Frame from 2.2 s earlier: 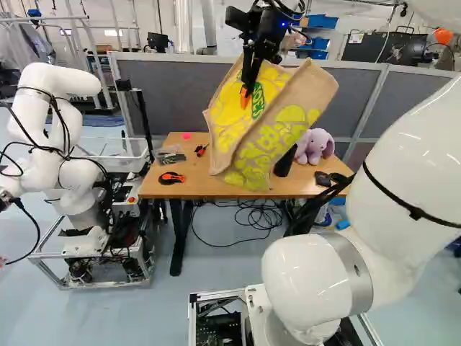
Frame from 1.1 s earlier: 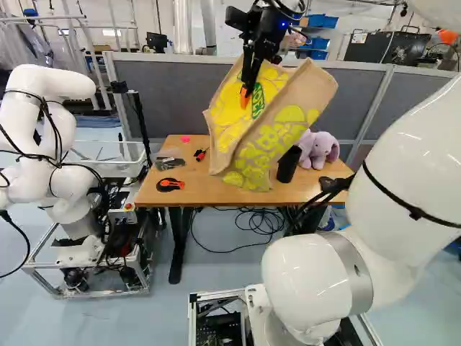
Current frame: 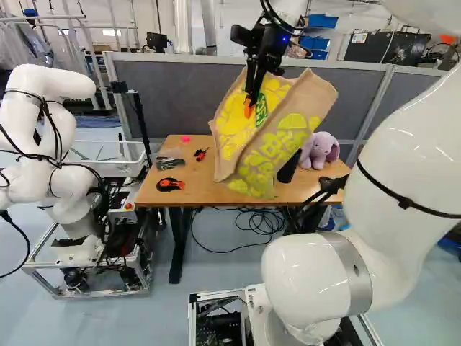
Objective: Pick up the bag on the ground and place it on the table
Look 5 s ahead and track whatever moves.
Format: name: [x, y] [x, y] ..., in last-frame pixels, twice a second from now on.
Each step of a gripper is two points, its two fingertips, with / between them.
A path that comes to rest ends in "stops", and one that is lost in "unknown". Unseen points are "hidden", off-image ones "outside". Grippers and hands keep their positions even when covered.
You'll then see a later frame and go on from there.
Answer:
burlap tote bag with yellow print: [269, 132] [269, 142] [266, 147] [263, 146] [261, 145] [247, 149] stops
robot's right gripper: [248, 117]/[249, 118] [251, 127]/[253, 128] [252, 133]/[253, 134] [251, 136]/[252, 136] [251, 136]/[252, 136] [245, 134]/[259, 136] [239, 128]/[267, 133] [240, 120]/[268, 125] [241, 111]/[270, 116] [242, 102]/[271, 107] [242, 101]/[272, 105]

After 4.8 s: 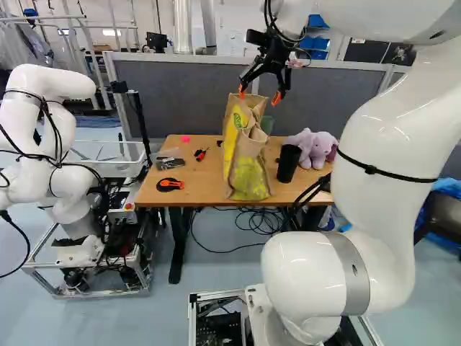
burlap tote bag with yellow print: [247, 149] [247, 148] [245, 142] [242, 135] [241, 130] [239, 126] [238, 123] stops
robot's right gripper: [242, 101]/[272, 105] [242, 101]/[272, 105] [242, 101]/[272, 105] [242, 101]/[272, 105] [242, 101]/[272, 105] [242, 101]/[272, 105] [242, 101]/[272, 105] [242, 102]/[272, 106] [242, 105]/[271, 109] [242, 112]/[271, 114] [242, 119]/[271, 120]

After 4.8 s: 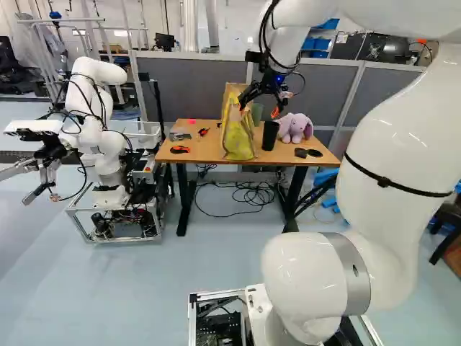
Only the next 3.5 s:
robot's right gripper: [242, 116]/[271, 118] [242, 124]/[271, 125] [242, 133]/[271, 132] [242, 140]/[271, 139] [241, 146]/[270, 145] [239, 150]/[270, 149] [239, 154]/[270, 152] [238, 155]/[270, 154]

